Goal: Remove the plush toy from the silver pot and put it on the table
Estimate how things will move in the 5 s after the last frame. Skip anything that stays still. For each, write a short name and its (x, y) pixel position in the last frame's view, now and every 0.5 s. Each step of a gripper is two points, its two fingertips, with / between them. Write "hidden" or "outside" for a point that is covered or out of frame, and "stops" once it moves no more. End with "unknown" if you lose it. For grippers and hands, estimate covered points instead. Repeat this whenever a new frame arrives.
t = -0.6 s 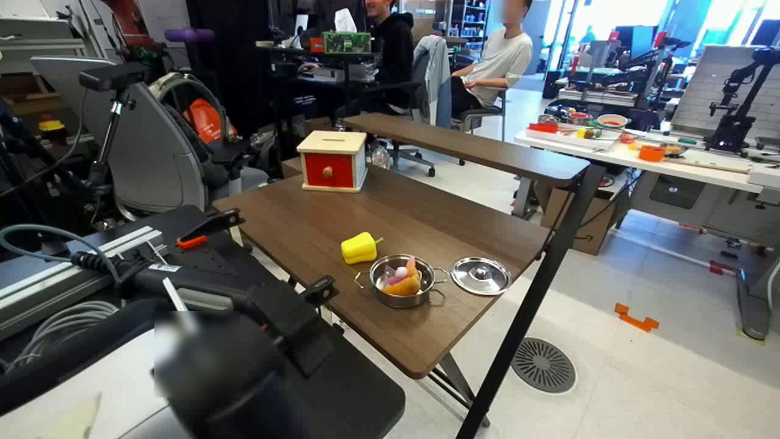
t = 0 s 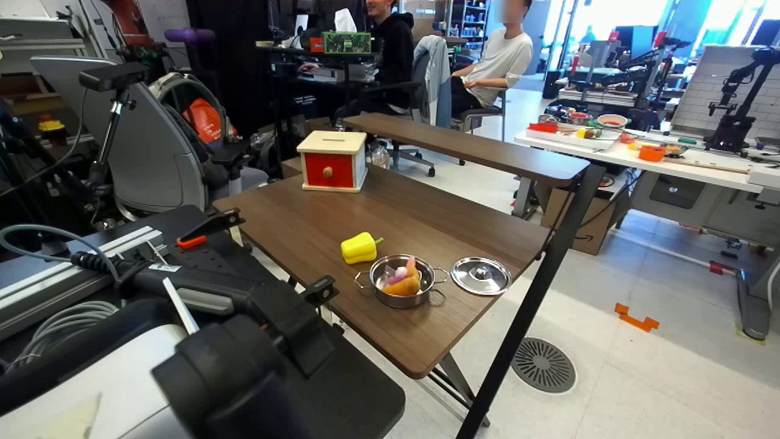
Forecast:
gripper: outside outside outside (220, 32)/(186, 20) (276, 114)/(244, 97) (342, 190)/(309, 162) (396, 243)/(363, 213) (414, 273)/(381, 240) (415, 285)/(383, 252) (415, 290)/(391, 263) (409, 287)/(402, 279)

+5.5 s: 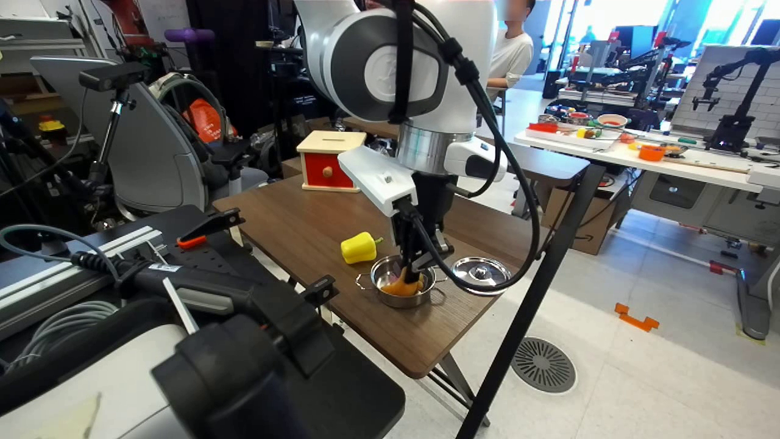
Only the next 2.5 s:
orange and pink plush toy: (403, 280) (405, 244) (405, 235) (405, 229) (405, 223) (406, 221)
gripper: (410, 282)/(407, 278) (411, 243)/(408, 240) (421, 202)/(418, 199) (419, 203)/(416, 201) (411, 224)/(405, 218) (422, 212)/(403, 194)

